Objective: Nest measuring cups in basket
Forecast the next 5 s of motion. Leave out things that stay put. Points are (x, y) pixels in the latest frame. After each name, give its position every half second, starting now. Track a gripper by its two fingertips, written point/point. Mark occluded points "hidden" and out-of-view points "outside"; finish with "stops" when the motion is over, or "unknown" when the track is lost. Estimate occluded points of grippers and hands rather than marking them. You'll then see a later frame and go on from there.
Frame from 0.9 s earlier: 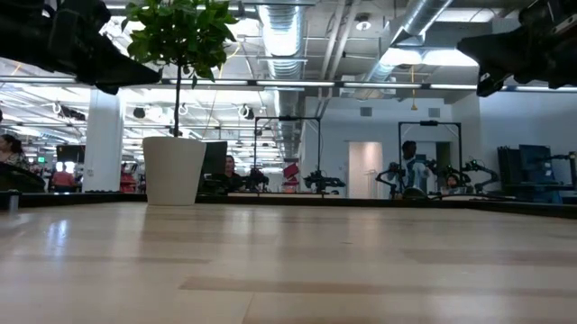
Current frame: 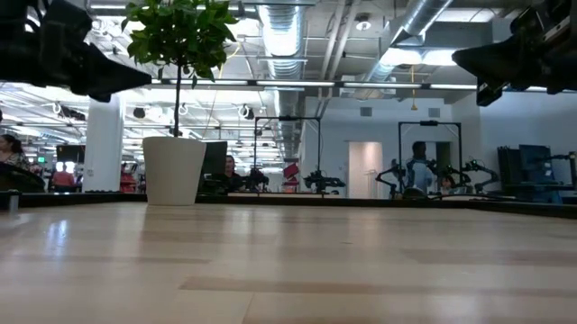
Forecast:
robot's right gripper: (456, 53)/(455, 54) (469, 69)/(469, 69) (469, 72)/(468, 73) stops

